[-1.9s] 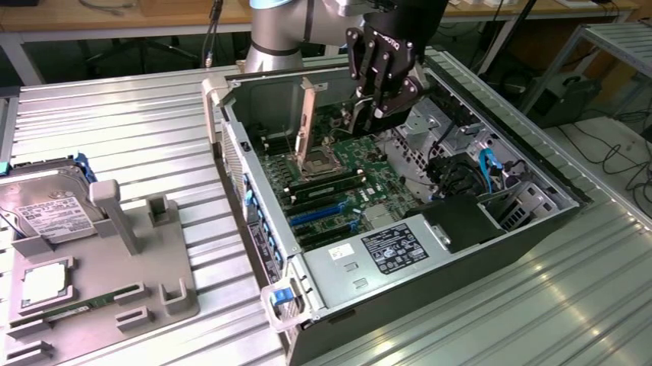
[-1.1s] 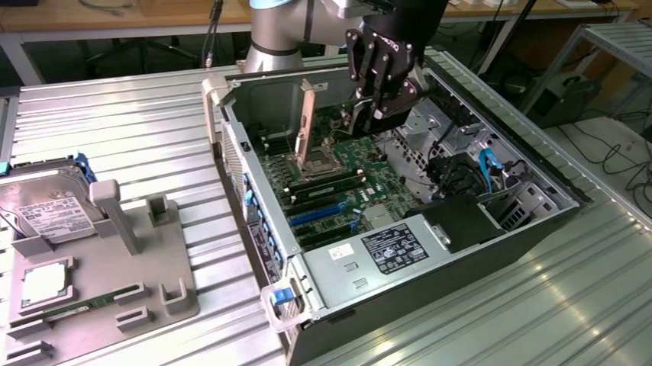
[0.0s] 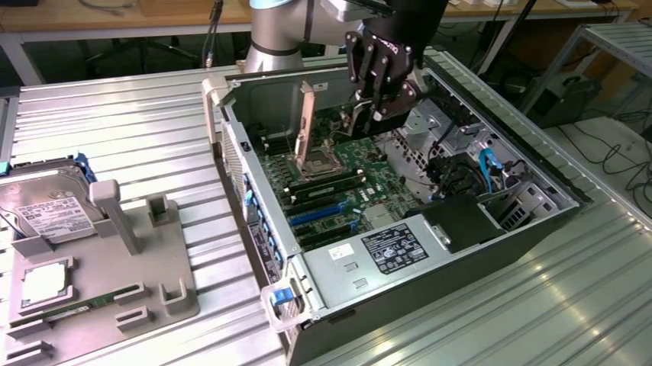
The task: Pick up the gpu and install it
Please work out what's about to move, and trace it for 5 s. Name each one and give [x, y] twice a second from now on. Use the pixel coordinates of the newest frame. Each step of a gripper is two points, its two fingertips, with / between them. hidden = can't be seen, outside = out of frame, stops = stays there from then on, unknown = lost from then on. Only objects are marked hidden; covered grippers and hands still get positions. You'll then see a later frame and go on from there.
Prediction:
graphics card with metal bracket: [354, 124] [354, 125] [353, 127] [352, 131] [350, 135] [349, 139] [349, 140] [348, 142] [347, 145] [346, 147] [345, 150]
gripper: [362, 122]/[370, 130] [362, 123]/[370, 131] [362, 124]/[369, 133] [360, 128]/[368, 136] [359, 133]/[366, 142] [357, 136]/[364, 144] [358, 137]/[365, 146] [358, 137]/[365, 146] [358, 137]/[365, 146] [356, 141]/[363, 150] [353, 146]/[360, 155]

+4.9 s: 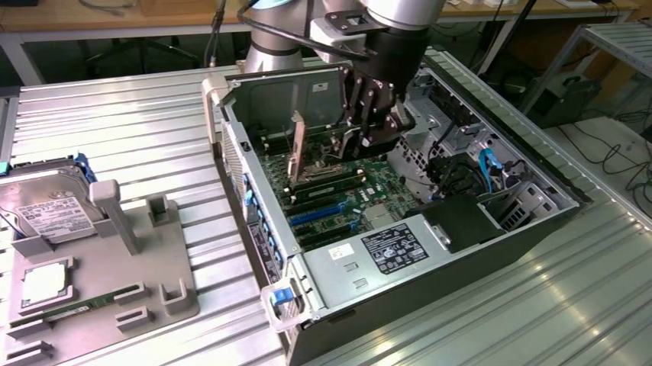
graphics card with metal bracket: [345, 149] [343, 154] [342, 159] [340, 163] [339, 168] [337, 173] [336, 178] [335, 182] [334, 183] stops
gripper: [354, 145]/[361, 154] [351, 149]/[358, 158] [349, 155]/[355, 164] [348, 160]/[354, 168] [346, 164]/[352, 173] [344, 168]/[350, 177] [343, 172]/[349, 181] [342, 178]/[347, 186] [341, 180]/[347, 188] stops

